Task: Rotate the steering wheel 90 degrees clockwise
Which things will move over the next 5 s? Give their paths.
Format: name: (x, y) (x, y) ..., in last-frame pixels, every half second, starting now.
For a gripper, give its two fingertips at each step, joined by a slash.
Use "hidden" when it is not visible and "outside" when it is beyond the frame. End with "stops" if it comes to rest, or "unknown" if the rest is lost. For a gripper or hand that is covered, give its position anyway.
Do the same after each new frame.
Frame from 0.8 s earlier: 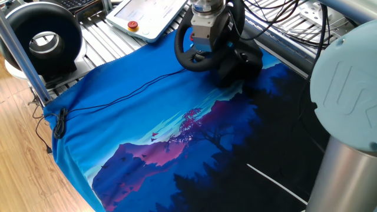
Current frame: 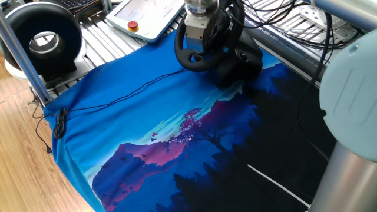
robot gripper: (196, 58)/(209, 43) (198, 58)/(211, 43) (201, 59)/(214, 43) (202, 59)/(216, 44) (199, 59)/(212, 45) (197, 60)/(210, 46) (195, 61)/(207, 47) (194, 61)/(206, 47) (195, 57)/(207, 42) (202, 57)/(216, 40) (212, 58)/(229, 41)

